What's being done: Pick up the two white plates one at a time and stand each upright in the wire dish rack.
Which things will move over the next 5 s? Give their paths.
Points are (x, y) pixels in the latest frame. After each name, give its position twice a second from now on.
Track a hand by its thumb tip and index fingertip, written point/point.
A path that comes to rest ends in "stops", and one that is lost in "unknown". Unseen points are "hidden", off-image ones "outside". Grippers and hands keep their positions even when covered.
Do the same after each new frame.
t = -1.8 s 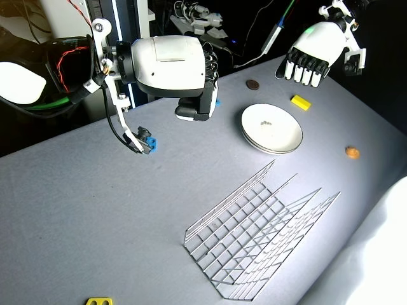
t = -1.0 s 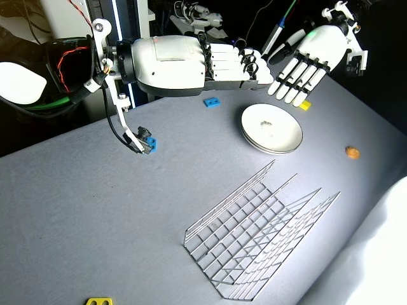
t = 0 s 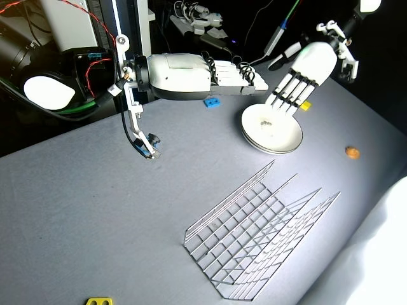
white plate with dark rim: (272, 128) (272, 128) (272, 128) (272, 128) (272, 128) (269, 129) (264, 131) (261, 132) stops
left robot hand: (210, 78)/(261, 79) (210, 78)/(262, 80) (210, 79)/(262, 80) (210, 80)/(263, 81) (211, 85)/(264, 88) (211, 87)/(263, 90) (211, 88)/(263, 91) (212, 88)/(264, 91) (214, 89)/(267, 90) (216, 90)/(270, 90) (214, 81)/(266, 79)
right robot hand: (268, 69)/(265, 107) (268, 73)/(266, 111) (268, 77)/(267, 116) (268, 81)/(268, 120) (267, 81)/(268, 120) (263, 83)/(263, 122) (254, 84)/(253, 123) (249, 85)/(247, 124) stops

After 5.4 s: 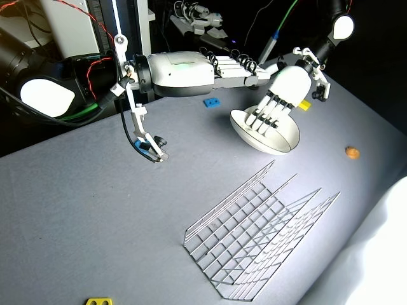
left robot hand: (212, 74)/(264, 71) (211, 75)/(263, 69) (210, 76)/(263, 68) (213, 100)/(263, 67) (213, 92)/(264, 66) (210, 92)/(265, 65) (211, 114)/(266, 68) (219, 124)/(274, 82) (226, 136)/(278, 104) (232, 143)/(276, 120) (239, 140)/(275, 124)

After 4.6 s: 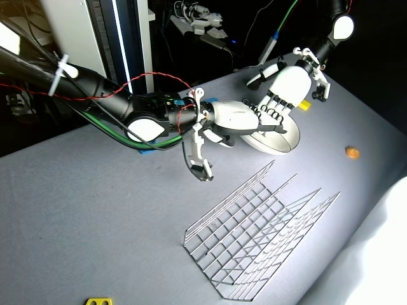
white plate with dark rim: (261, 132) (261, 132) (261, 132) (260, 131) (265, 130) (266, 124) (273, 113) (273, 107) (266, 121) (264, 145) (268, 174)
left robot hand: (234, 144)/(276, 122) (240, 138)/(275, 124) (244, 140)/(268, 128) (244, 139)/(264, 127) (250, 139)/(268, 125) (253, 126)/(275, 113) (257, 111)/(284, 96) (257, 100)/(289, 91) (252, 111)/(284, 103) (247, 130)/(282, 125) (246, 155)/(284, 159)
right robot hand: (247, 85)/(247, 124) (247, 85)/(247, 124) (247, 85)/(247, 124) (247, 85)/(248, 124) (258, 87)/(270, 121) (271, 80)/(286, 120) (283, 74)/(293, 116) (286, 74)/(295, 117) (286, 76)/(296, 118) (285, 77)/(296, 119) (284, 79)/(296, 120)

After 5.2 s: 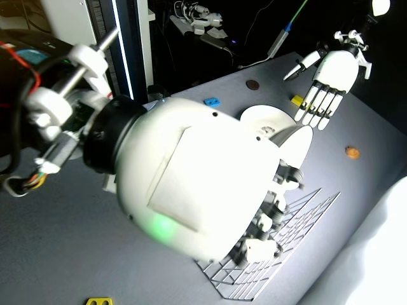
white plate with dark rim: (270, 187) (270, 181) (272, 190) (269, 200) (265, 207) (269, 217) (268, 224) (265, 230) (262, 233) (261, 231) (260, 230)
left robot hand: (245, 166)/(285, 175) (247, 161)/(291, 167) (250, 170)/(294, 175) (248, 181)/(290, 187) (245, 186)/(285, 195) (252, 195)/(291, 206) (255, 201)/(290, 214) (257, 206)/(286, 221) (256, 210)/(283, 225) (256, 208)/(281, 223) (255, 207)/(279, 221)
right robot hand: (284, 79)/(296, 120) (282, 83)/(294, 123) (281, 85)/(293, 124) (281, 86)/(293, 125) (280, 85)/(292, 125) (279, 86)/(291, 126) (278, 86)/(289, 126) stops

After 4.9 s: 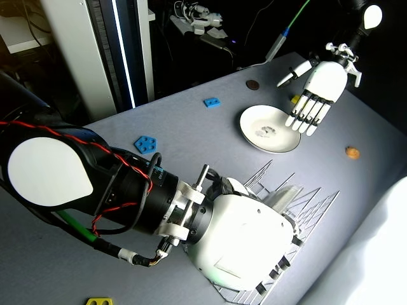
white plate with dark rim: (261, 230) (258, 231) (259, 232) (258, 234) (258, 235) (258, 237) (258, 237) (258, 238) (258, 239) (261, 241) (263, 243)
left robot hand: (256, 207)/(280, 221) (254, 206)/(276, 221) (255, 207)/(277, 222) (256, 207)/(276, 223) (256, 208)/(276, 225) (256, 208)/(276, 226) (258, 206)/(278, 226) (263, 203)/(281, 226) (275, 189)/(287, 227) (284, 181)/(306, 235) (292, 171)/(326, 222)

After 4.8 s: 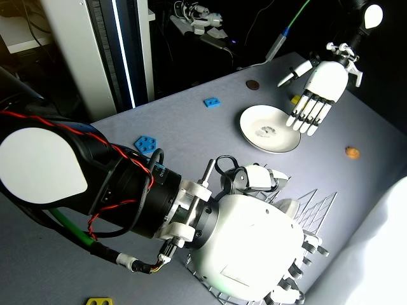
white plate with dark rim: (270, 129) hidden hidden hidden hidden (280, 131) stops
left robot hand: (288, 178)/(315, 239) (296, 163)/(337, 205) (305, 148)/(358, 170) (306, 136)/(368, 141) (278, 134)/(331, 130) (249, 132)/(294, 119) (252, 127)/(293, 110) (256, 127)/(293, 110) (254, 129)/(290, 113) (254, 130)/(287, 116) (256, 130)/(286, 119)

